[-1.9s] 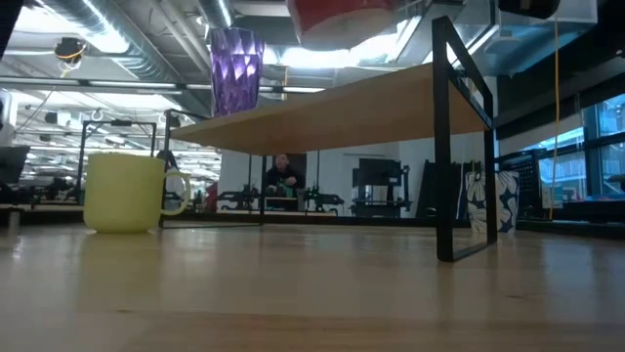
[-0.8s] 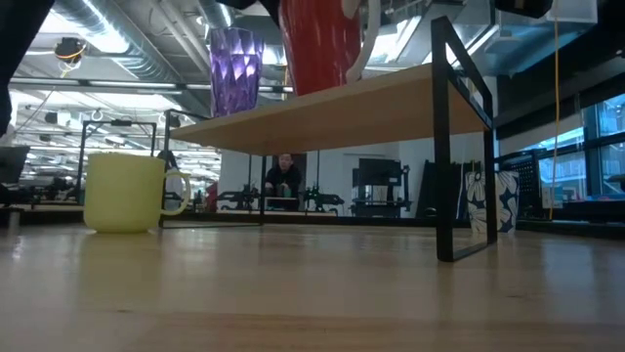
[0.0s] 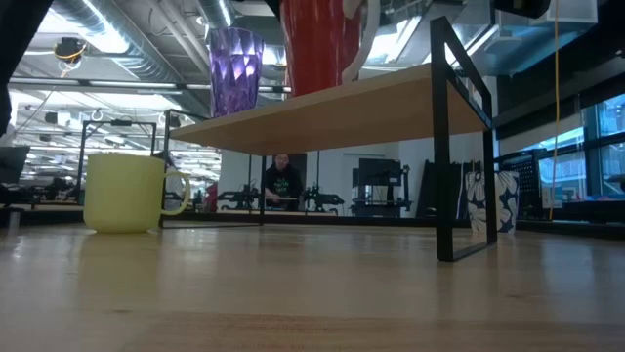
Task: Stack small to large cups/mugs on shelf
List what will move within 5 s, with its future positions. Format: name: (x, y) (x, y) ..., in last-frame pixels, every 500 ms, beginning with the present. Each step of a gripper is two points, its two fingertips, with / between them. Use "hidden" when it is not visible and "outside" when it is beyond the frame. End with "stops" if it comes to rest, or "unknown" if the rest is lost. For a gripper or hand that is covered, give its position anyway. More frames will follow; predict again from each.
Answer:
red mug with white handle: (324, 44) (325, 45) (325, 48) (315, 52) (310, 55) stops
left gripper: (289, 28)/(298, 21) (290, 28)/(299, 21) (290, 27)/(300, 20) (282, 18)/(297, 12) (277, 12)/(295, 8) outside outside (240, 33)/(253, 28) (240, 39)/(253, 34) (246, 47)/(259, 43) (255, 57)/(267, 53)
right gripper: outside outside outside outside outside outside outside (366, 26)/(371, 26) (364, 33)/(371, 35) (363, 43)/(370, 45) (357, 48)/(363, 50)

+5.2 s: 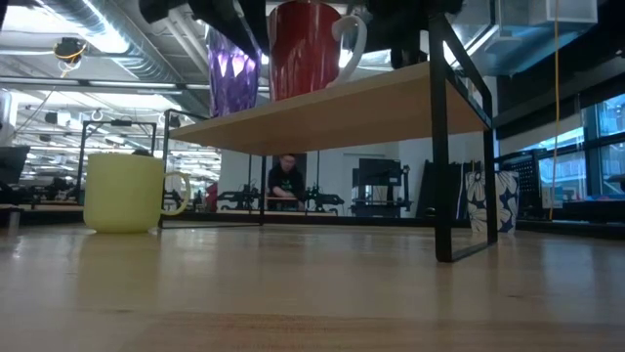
left gripper: (258, 62)/(270, 57) (263, 64)/(275, 61) (263, 54)/(275, 53) outside outside outside outside outside outside outside (330, 11)/(335, 10)
right gripper: (353, 49)/(359, 51) (345, 43)/(350, 45) (347, 46)/(352, 48) (345, 40)/(350, 42) (337, 26)/(342, 28) (328, 32)/(333, 34) (318, 38)/(323, 41) (324, 41)/(329, 44) (358, 46)/(364, 49) (381, 50)/(386, 53) (390, 38)/(395, 42)

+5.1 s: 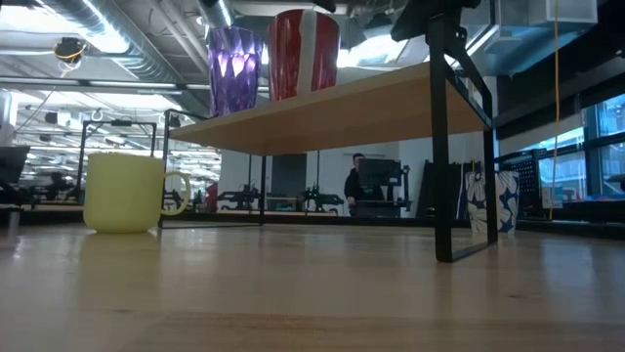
left gripper: (330, 11)/(335, 10) (324, 18)/(338, 9) (307, 24)/(319, 16) (307, 11)/(313, 8) (330, 22)/(343, 17) (328, 28)/(341, 24) (315, 46)/(329, 39) (295, 50)/(308, 46) (288, 40)/(299, 36) (280, 30)/(291, 26) (282, 30)/(293, 26)
right gripper: (392, 36)/(396, 40) (393, 38)/(398, 42) (396, 41)/(402, 45) (394, 38)/(400, 42) (390, 34)/(395, 38) (392, 32)/(397, 36) (392, 32)/(397, 36) (388, 40)/(394, 44) (363, 56)/(369, 60) (339, 72)/(345, 75) (333, 68)/(339, 71)

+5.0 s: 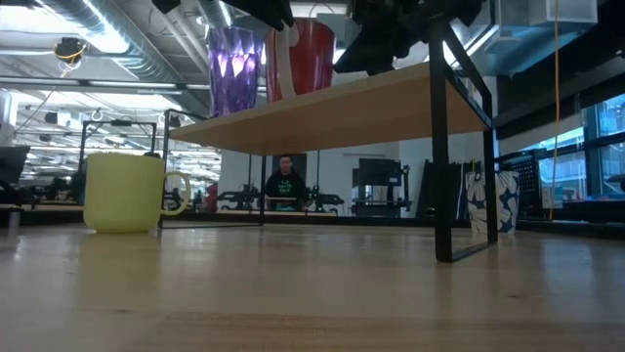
red mug with white handle: (300, 64) (292, 65) (291, 65) (289, 66) (287, 66) stops
left gripper: (282, 30)/(293, 26) (284, 30)/(295, 25) (279, 39)/(289, 35) (272, 45)/(283, 42) (265, 49)/(275, 46) (262, 50)/(273, 47) (260, 50)/(271, 47) (258, 49)/(269, 46) (257, 49)/(268, 46) outside outside
right gripper: (333, 68)/(339, 71) (322, 74)/(328, 78) (322, 71)/(328, 75) (322, 70)/(328, 74) (321, 72)/(326, 76) (316, 70)/(321, 74) (315, 71)/(320, 75) (316, 73)/(321, 77) (328, 72)/(335, 76) (389, 57)/(397, 58) (449, 41)/(459, 40)

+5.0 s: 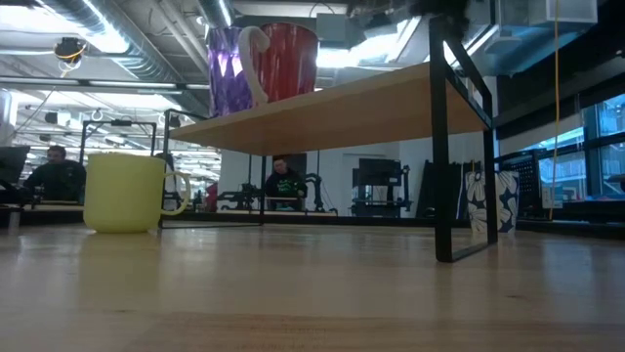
blue and white floral mug: (492, 201) (492, 201) (492, 201) (492, 201) (492, 201) (492, 201) (492, 201) (489, 201) (483, 201) (477, 197) (473, 180)
right gripper: (449, 41)/(459, 40) (475, 76)/(482, 76) (487, 118)/(495, 118) (469, 157)/(485, 159) (479, 157)/(495, 158) (495, 158)/(510, 158) (493, 174)/(515, 174) (492, 182)/(513, 182) (493, 185)/(507, 185) (491, 181)/(502, 181) (489, 142)/(499, 143)

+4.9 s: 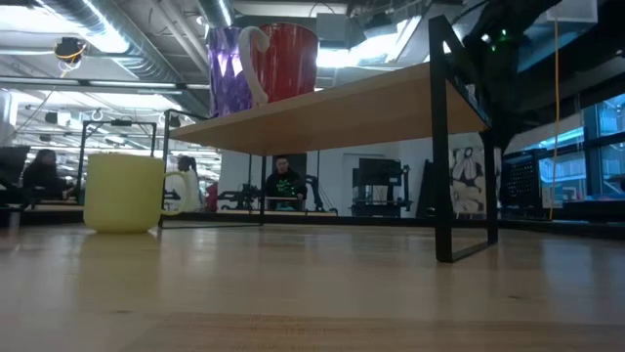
blue and white floral mug: (473, 180) hidden hidden hidden (375, 41) (366, 44) (359, 46) stops
right gripper: (490, 159)/(501, 160) (484, 73)/(492, 75) (456, 52)/(464, 55) (427, 31)/(436, 34) (405, 23)/(414, 26) (392, 33)/(402, 37) outside outside outside outside outside

